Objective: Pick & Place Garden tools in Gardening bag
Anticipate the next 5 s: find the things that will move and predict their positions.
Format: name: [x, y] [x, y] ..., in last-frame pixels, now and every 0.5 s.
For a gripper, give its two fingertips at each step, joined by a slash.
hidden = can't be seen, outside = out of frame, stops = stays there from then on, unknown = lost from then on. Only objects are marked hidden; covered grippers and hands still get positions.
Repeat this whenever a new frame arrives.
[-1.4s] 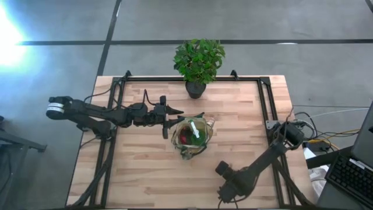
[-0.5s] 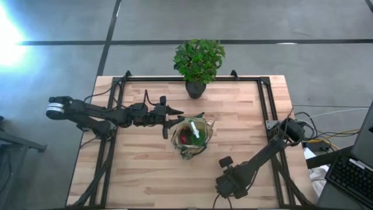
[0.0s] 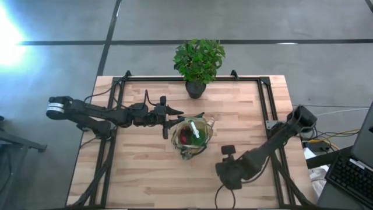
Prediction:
small metal garden tool with wooden handle: hidden hidden hidden [215, 143] [213, 136] [210, 131] [212, 130] [219, 130] [218, 129] [211, 130] [209, 132]
robot's right gripper: [223, 169]/[223, 167] [217, 151]/[218, 150] [215, 144]/[215, 143] [213, 146]/[214, 145] [212, 134]/[213, 132] [208, 133]/[208, 131] [207, 128]/[208, 127] [222, 131]/[222, 129] [216, 131]/[216, 129] [209, 130]/[209, 129] [207, 132]/[207, 130]

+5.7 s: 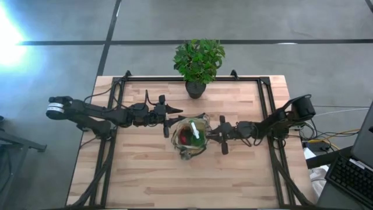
robot's left gripper: [183, 111]/[184, 117] [183, 111]/[184, 117] [183, 111]/[184, 117] [183, 111]/[184, 117] [183, 111]/[184, 117] [183, 112]/[184, 118] [174, 114]/[175, 118] [157, 120]/[157, 121] [155, 119]/[155, 119] [153, 114]/[153, 115] [153, 115]/[153, 115]
robot's right gripper: [206, 136]/[206, 135] [206, 139]/[206, 138] [206, 141]/[206, 137] [206, 140]/[206, 137] [209, 140]/[208, 135] [216, 139]/[216, 134] [225, 139]/[224, 137] [230, 136]/[230, 136] [236, 131]/[236, 131] [235, 126]/[235, 126] [235, 127]/[235, 127]

